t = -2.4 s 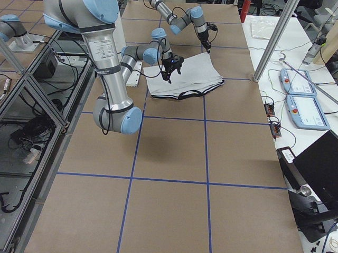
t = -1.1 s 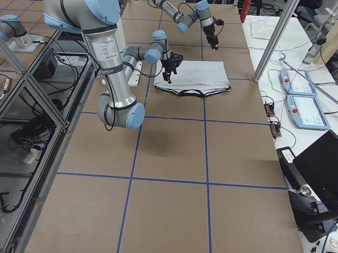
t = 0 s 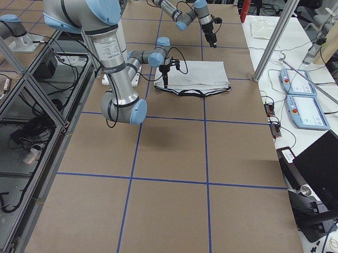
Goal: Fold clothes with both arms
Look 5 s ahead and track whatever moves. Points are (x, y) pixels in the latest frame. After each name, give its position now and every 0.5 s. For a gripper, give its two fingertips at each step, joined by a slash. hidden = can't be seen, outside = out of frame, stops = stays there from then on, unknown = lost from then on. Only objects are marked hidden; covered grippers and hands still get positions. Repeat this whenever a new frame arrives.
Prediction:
robot's left gripper: (212, 48)/(215, 49) (212, 48)/(215, 48) (212, 47)/(215, 48) (212, 47)/(215, 48) (209, 44)/(212, 45) (207, 43)/(210, 43) stops
robot's right gripper: (165, 80)/(166, 88) (168, 83)/(170, 90) (173, 91)/(176, 99) (177, 89)/(180, 97) (186, 79)/(189, 86) (194, 81)/(197, 88) (201, 91)/(206, 98) (202, 91)/(206, 99) (193, 81)/(191, 89) (179, 75)/(172, 83) (168, 76)/(160, 83)

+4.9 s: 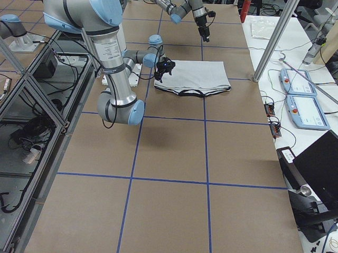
robot's left gripper: (205, 42)/(208, 43) (205, 42)/(208, 42) (205, 42)/(208, 42) (205, 42)/(208, 42) (205, 42)/(208, 42) (205, 42)/(208, 42) (205, 41)/(208, 41) (202, 41)/(205, 42) (180, 48)/(184, 48) (164, 54)/(168, 56) (158, 58)/(162, 60)
robot's right gripper: (171, 76)/(162, 83) (165, 78)/(157, 84) (164, 79)/(156, 86) (164, 81)/(155, 87) (163, 82)/(155, 87) (161, 84)/(157, 87) (159, 84)/(158, 85) stops

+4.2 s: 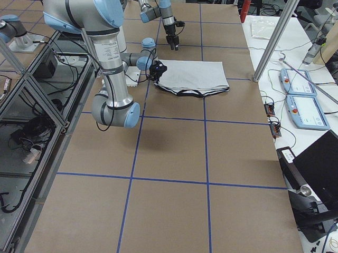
robot's left gripper: (173, 50)/(177, 51) (161, 56)/(165, 57) (157, 59)/(161, 60) (156, 60)/(159, 61) (157, 61)/(158, 61) (157, 59)/(157, 59) (153, 52)/(153, 52) (158, 46)/(158, 46) (179, 43)/(179, 43) (194, 44)/(194, 44) (201, 50)/(201, 50)
robot's right gripper: (158, 83)/(157, 83) (158, 83)/(157, 83) (158, 82)/(157, 83) (158, 82)/(157, 82) (158, 82)/(157, 82) (158, 81)/(157, 82) (153, 76)/(152, 77) (157, 68)/(156, 68) (176, 70)/(175, 70) (191, 71)/(190, 71) (201, 75)/(200, 75)

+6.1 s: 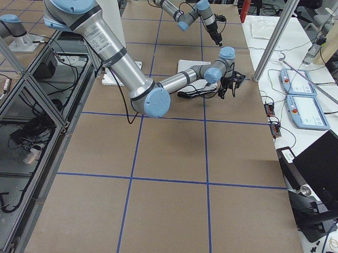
robot's left gripper: (218, 45)/(221, 47) (215, 35)/(216, 37) (212, 20)/(210, 23) (210, 7)/(207, 11) (208, 1)/(204, 5) (208, 0)/(205, 5) (205, 1)/(202, 6) (205, 1)/(203, 6) (205, 1)/(202, 6) (202, 1)/(199, 6) (202, 0)/(200, 4)
robot's right gripper: (230, 90)/(223, 99) (233, 108)/(228, 120) (226, 138)/(228, 154) (219, 156)/(221, 174) (216, 162)/(219, 180) (214, 157)/(217, 175) (209, 150)/(212, 168) (204, 150)/(207, 168) (203, 148)/(205, 166) stops

